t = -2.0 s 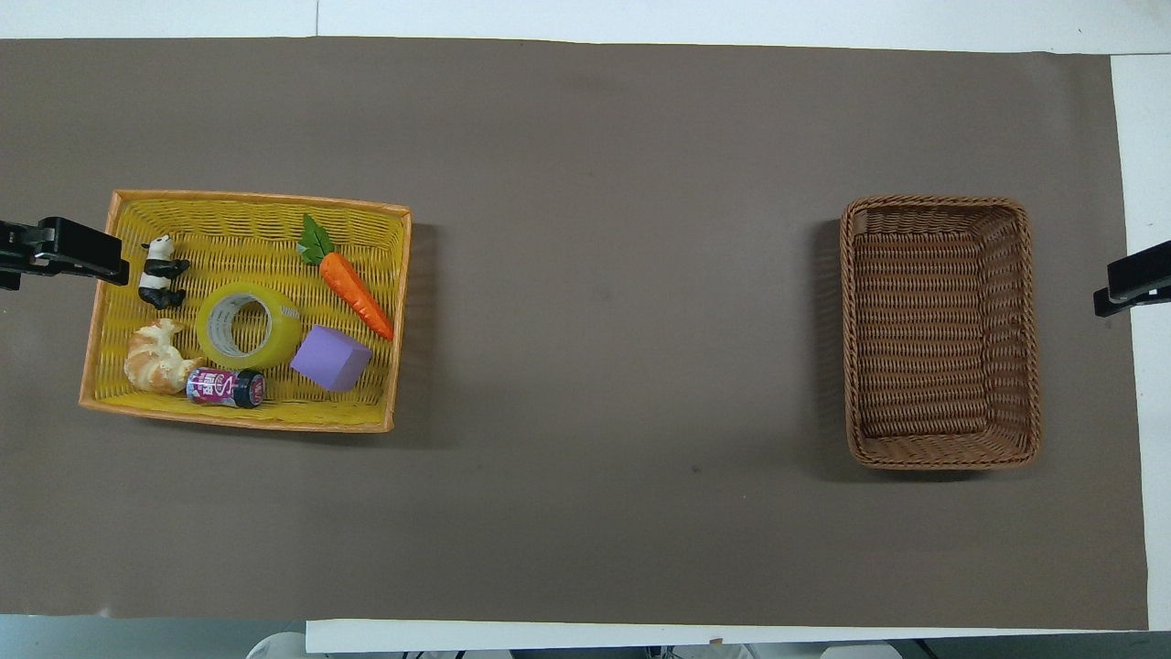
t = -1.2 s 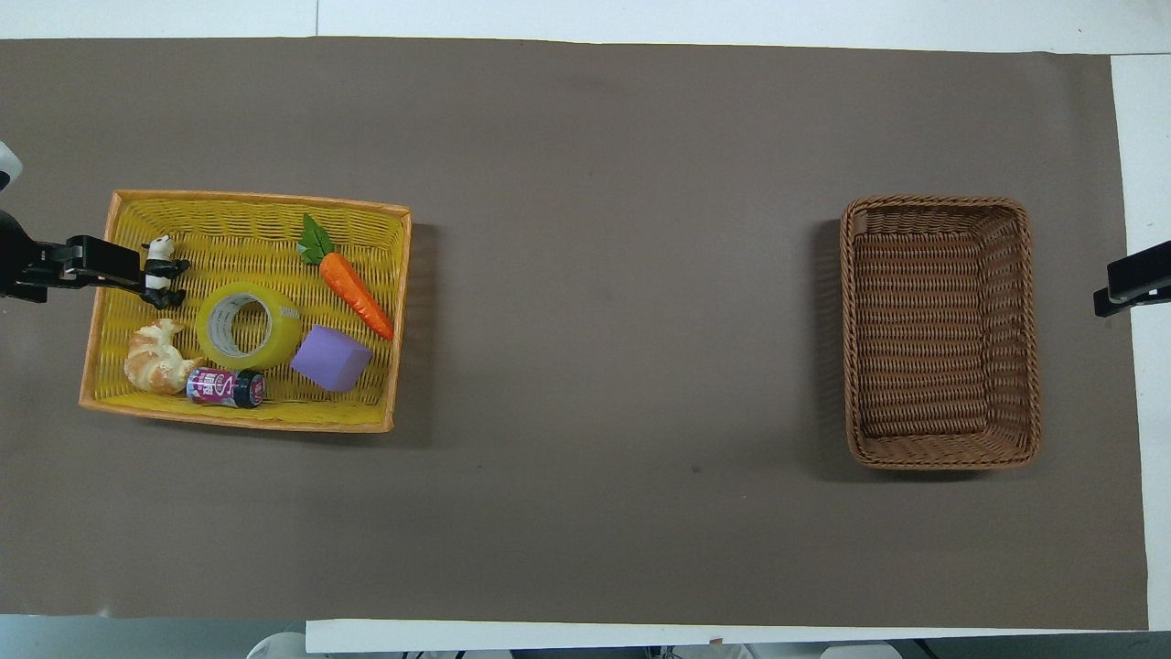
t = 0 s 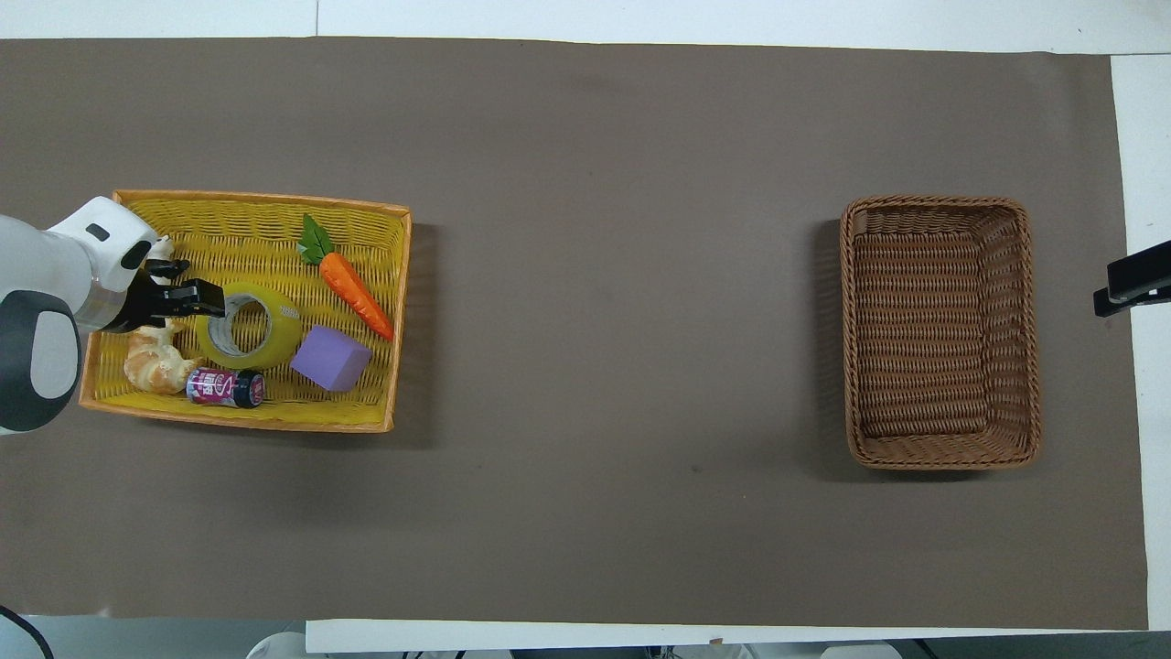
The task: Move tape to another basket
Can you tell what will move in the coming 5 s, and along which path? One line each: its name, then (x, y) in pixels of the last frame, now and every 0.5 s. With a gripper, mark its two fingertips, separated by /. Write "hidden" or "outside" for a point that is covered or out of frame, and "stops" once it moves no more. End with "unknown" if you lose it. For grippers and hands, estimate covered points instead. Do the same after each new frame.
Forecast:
yellow tape roll: (249, 324) (249, 324) (249, 324) (248, 323) (245, 311) (263, 268) (395, 244) (524, 249) (549, 248) stops
robot's left gripper: (215, 309)/(159, 319) (231, 319)/(179, 329) (227, 328)/(197, 334) (233, 332)/(206, 338) (217, 318)/(202, 321) (214, 276)/(199, 282) (376, 264)/(363, 273) (515, 277)/(501, 287) (525, 272)/(511, 283) (529, 265)/(515, 275) (530, 264)/(515, 274)
robot's right gripper: outside/(1102, 304) outside/(1102, 304) outside/(1102, 304) outside/(1102, 304) outside/(1102, 304) outside/(1102, 304) outside/(1107, 289) outside/(1129, 277) outside/(1101, 273) (1066, 261)/(1007, 244) (845, 257)/(788, 252)

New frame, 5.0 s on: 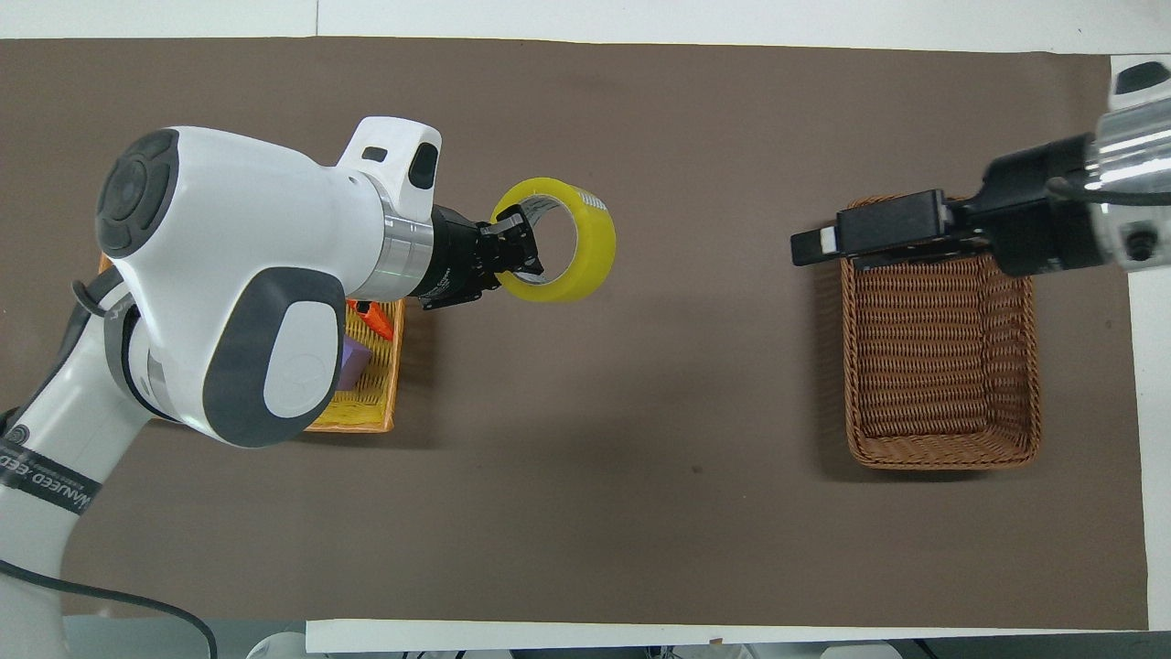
yellow tape roll: (553, 240) (553, 240) (554, 240) (556, 242) (558, 245) (562, 249) (564, 252) (564, 251) (565, 251) (624, 242) (782, 248)
robot's left gripper: (529, 264)/(515, 274) (530, 263)/(516, 273) (531, 264)/(517, 274) (533, 265)/(518, 276) (535, 268)/(521, 278) (538, 272)/(524, 282) (540, 276)/(526, 286) (540, 275)/(525, 285) (495, 249)/(427, 299) (234, 203)/(165, 251) (86, 208)/(12, 254)
robot's right gripper: (850, 256)/(794, 251) (748, 267)/(691, 260) (687, 237)/(630, 223) (647, 239)/(588, 224) (636, 244)/(576, 230) (632, 248)/(576, 234) (614, 249)/(579, 242) (614, 249)/(579, 241) (616, 249)/(582, 241) (662, 241)/(631, 231) (812, 249)/(793, 239)

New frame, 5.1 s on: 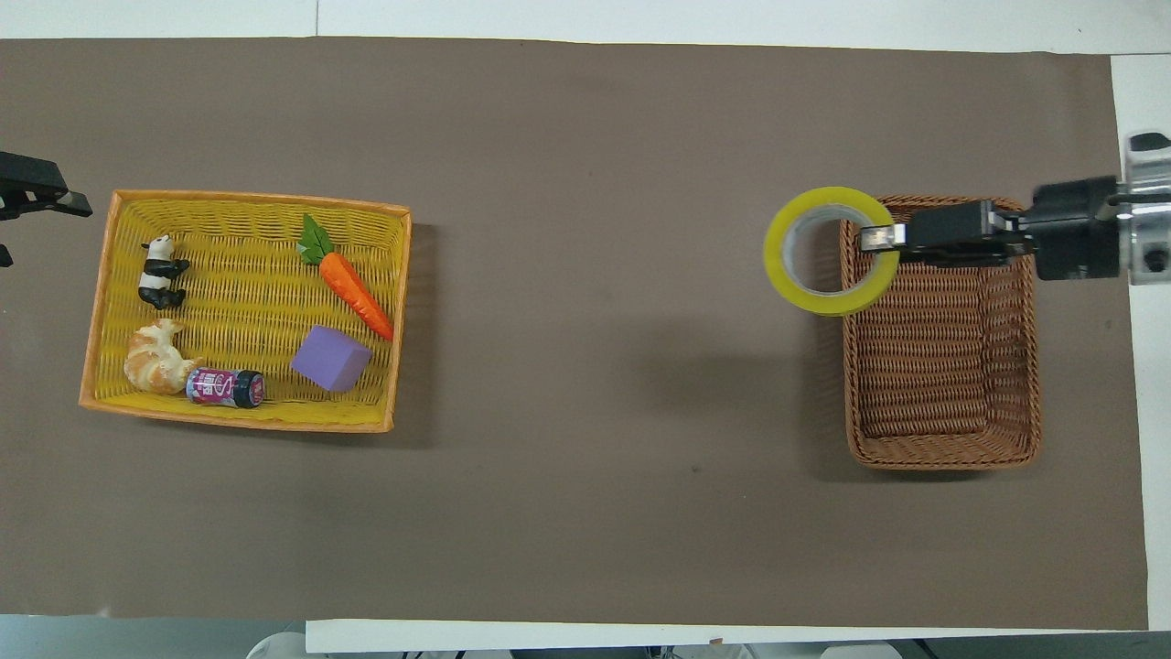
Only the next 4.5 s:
yellow tape roll: (831, 251) (941, 302) (949, 335) (937, 343) stops
robot's left gripper: (72, 209)/outside (60, 214)/outside (65, 239)/outside (69, 253)/outside (71, 270)/outside stops
robot's right gripper: (872, 252)/(857, 242) (993, 307)/(982, 297) (985, 333)/(972, 330) (967, 339)/(952, 337) (989, 338)/(962, 335) (1076, 297)/(1032, 308) (1160, 299)/(1080, 307) outside/(1144, 336) outside/(1152, 312) outside/(1125, 322)

